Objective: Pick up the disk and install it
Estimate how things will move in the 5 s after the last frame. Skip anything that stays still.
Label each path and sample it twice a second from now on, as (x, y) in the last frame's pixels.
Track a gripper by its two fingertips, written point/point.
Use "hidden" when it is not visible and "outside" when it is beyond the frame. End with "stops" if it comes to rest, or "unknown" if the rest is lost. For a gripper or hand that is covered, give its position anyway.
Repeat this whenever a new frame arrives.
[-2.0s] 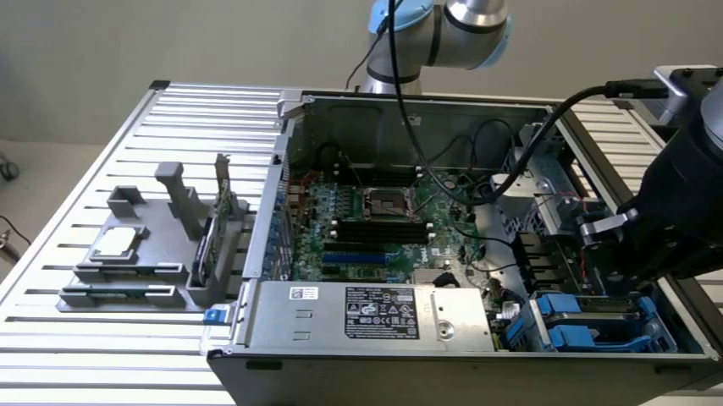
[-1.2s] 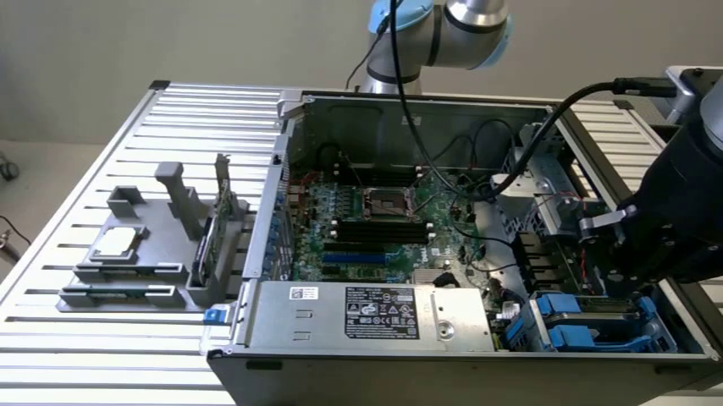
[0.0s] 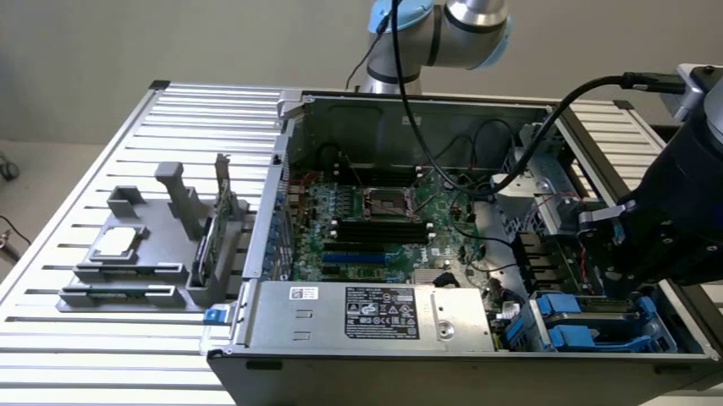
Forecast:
gripper: (610, 294)/(609, 294) (608, 293)/(608, 293) (610, 291)/(609, 291) (611, 287)/(610, 287) (610, 284)/(610, 284) (611, 282)/(610, 282) (612, 281)/(611, 281) (613, 280)/(612, 280) (614, 279)/(614, 279) (617, 277)/(616, 277) (620, 273)/(620, 273)

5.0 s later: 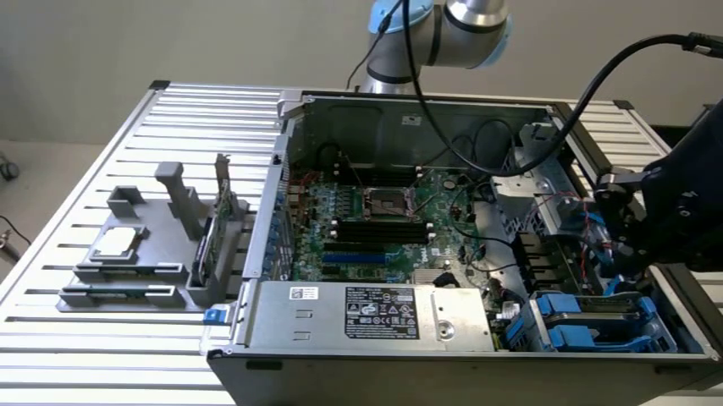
gripper: (620, 273)/(620, 273) (623, 270)/(622, 270) (624, 268)/(623, 268) (624, 271)/(623, 271) (624, 274)/(624, 273) (624, 277)/(623, 277) (623, 281)/(622, 281) (625, 283)/(624, 282) (630, 284)/(629, 284) (632, 286)/(631, 285) (640, 293)/(624, 283)

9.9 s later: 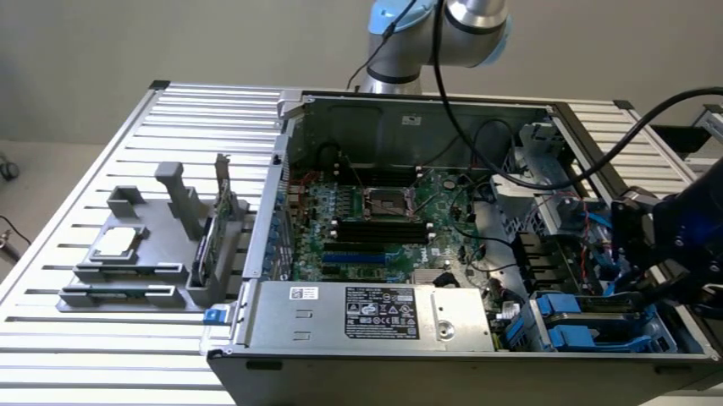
gripper: (642, 303)/(622, 287) (643, 304)/(624, 288) (645, 306)/(625, 289) (642, 306)/(623, 289) (632, 301)/(625, 294) (628, 300)/(622, 294) (624, 299)/(618, 293) (620, 298)/(614, 292) (607, 297)/(601, 291) (600, 296)/(595, 290) (598, 295)/(593, 289)

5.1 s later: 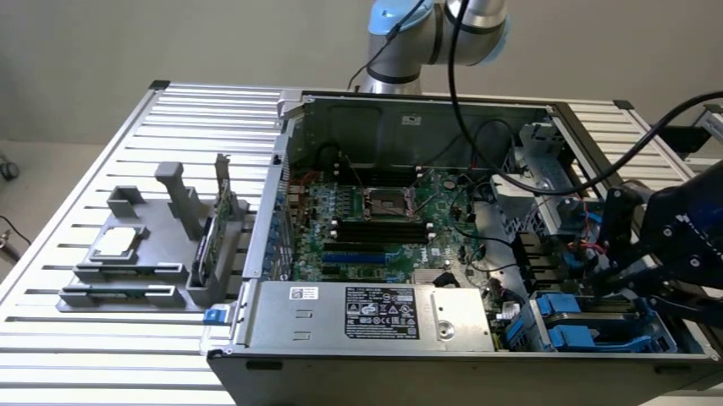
gripper: (597, 295)/(593, 288) (596, 293)/(591, 287) (595, 293)/(591, 286) (596, 293)/(592, 286) (597, 293)/(593, 286) (599, 294)/(595, 287) (601, 296)/(597, 289) (602, 298)/(599, 291) (604, 300)/(601, 293) (608, 308)/(604, 301) (610, 313)/(606, 306)

